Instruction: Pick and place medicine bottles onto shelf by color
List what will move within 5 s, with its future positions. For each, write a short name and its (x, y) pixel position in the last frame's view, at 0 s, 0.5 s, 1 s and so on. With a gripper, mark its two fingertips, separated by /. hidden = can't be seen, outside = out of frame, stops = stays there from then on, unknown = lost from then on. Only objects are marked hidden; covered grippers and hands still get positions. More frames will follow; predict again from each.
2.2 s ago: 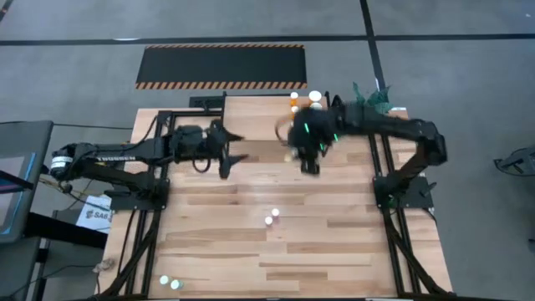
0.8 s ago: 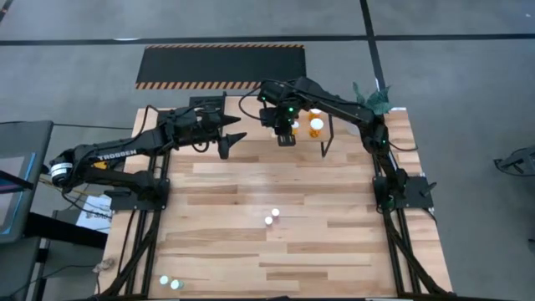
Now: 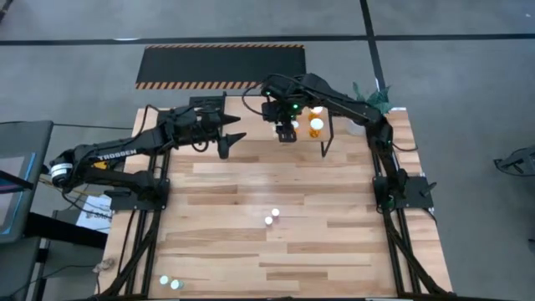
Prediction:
pale green bottle with white cap: (276, 131) (276, 131) (276, 131) (276, 131) (276, 131) (275, 124) (275, 118) (274, 115) (273, 112) (272, 107) (272, 105)
robot's left gripper: (241, 119)/(246, 133) (259, 124)/(262, 137) (273, 141)/(273, 143) (277, 139)/(277, 139) (280, 140)/(280, 140) (277, 130)/(277, 130) (273, 117)/(273, 117) (273, 119)/(273, 119) (279, 116)/(279, 116) (275, 110)/(275, 110) (271, 110)/(271, 110)
robot's right gripper: (277, 133)/(276, 119) (302, 123)/(302, 108) (336, 115)/(338, 104) (342, 115)/(342, 110) (337, 113)/(338, 109) (337, 112)/(338, 108) (335, 109)/(335, 105) stops

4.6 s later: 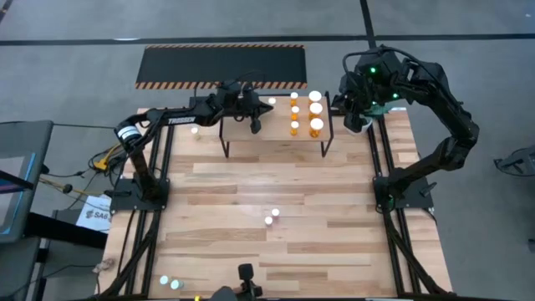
robot's left gripper: (274, 109)/(274, 109) (270, 109)/(270, 109) (269, 107)/(269, 107) (270, 102)/(270, 102) (273, 103)/(273, 103) (276, 105)/(276, 105) (281, 108)/(281, 108) (281, 104)/(281, 104) (281, 105)/(281, 105) (254, 116)/(254, 116) (197, 111)/(197, 111)

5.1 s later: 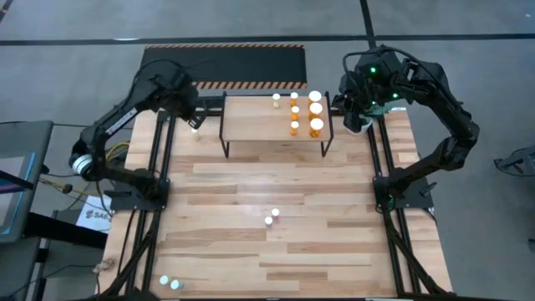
robot's left gripper: (193, 114)/(193, 114) (188, 120)/(196, 125) (197, 127)/(196, 139) (196, 123)/(196, 135) (188, 118)/(196, 126) (184, 115)/(196, 112) (186, 128)/(199, 125) (188, 135)/(200, 131) (192, 133)/(201, 131) (193, 133)/(199, 132) (191, 132)/(196, 132)
robot's right gripper: (332, 106)/(333, 102) (330, 111)/(330, 107) (329, 112)/(330, 108) (329, 112)/(329, 108) (331, 114)/(331, 110) (330, 113)/(330, 109) (333, 117)/(333, 113) stops

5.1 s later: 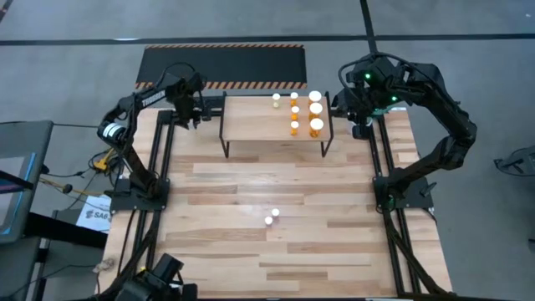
pale green bottle with white cap: (192, 125) (195, 101) (224, 102) (248, 121) (246, 126) stops
robot's left gripper: (190, 130)/(196, 129) (191, 102)/(197, 102) (220, 100)/(226, 101) (254, 124)/(258, 128) (248, 125)/(252, 129) (239, 126)/(243, 129) (240, 126)/(243, 130) (240, 123)/(244, 128) (241, 122)/(246, 127) (233, 99)/(241, 107) (221, 109)/(224, 115)
robot's right gripper: (334, 118)/(334, 113) (334, 118)/(334, 113) (334, 118)/(334, 113) (334, 118)/(334, 114) (328, 116)/(328, 112) (327, 116)/(327, 112) (327, 116)/(327, 112) (327, 116)/(327, 112) (327, 116)/(327, 112) (327, 116)/(328, 112) (306, 132)/(306, 128)

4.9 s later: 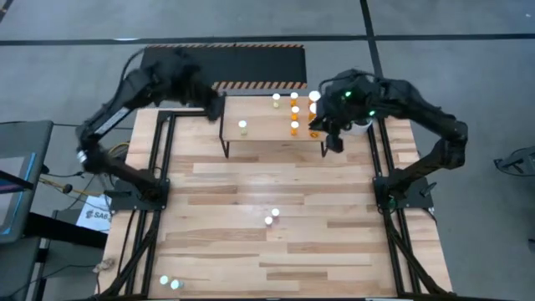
pale green bottle with white cap: (243, 128) (243, 128) (243, 128) (243, 127) (244, 126) (250, 125) (255, 124) (261, 122) (269, 121) (274, 120) (274, 120)
robot's left gripper: (220, 92)/(226, 99) (232, 140)/(232, 140) (240, 140)/(240, 140) (240, 131)/(240, 131) (238, 128)/(238, 128) (248, 133)/(248, 133) (252, 125)/(252, 125) (258, 124)/(258, 124) (260, 121)/(260, 121) (269, 112)/(271, 117) (270, 112)/(277, 125)
robot's right gripper: (311, 128)/(311, 124) (299, 130)/(299, 126) (300, 128)/(300, 124) (303, 128)/(304, 124) stops

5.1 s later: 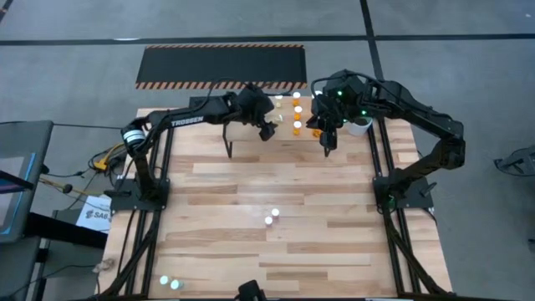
pale green bottle with white cap: (274, 120) (274, 120) (274, 120) (274, 120) (272, 119) (269, 119) (267, 119) (267, 121) stops
robot's left gripper: (270, 112)/(277, 126) (267, 116)/(272, 127) (267, 118)/(271, 125) (268, 119)/(270, 124) (270, 116)/(272, 120) (264, 117)/(263, 121) (262, 121)/(260, 125) (263, 125)/(260, 129) stops
robot's right gripper: (306, 127)/(307, 123) (307, 128)/(307, 124) (307, 128)/(307, 124) (307, 128)/(307, 124) (307, 128)/(307, 124) (295, 115)/(296, 111) (279, 131)/(278, 111) (271, 134)/(271, 110) (269, 135)/(269, 113) stops

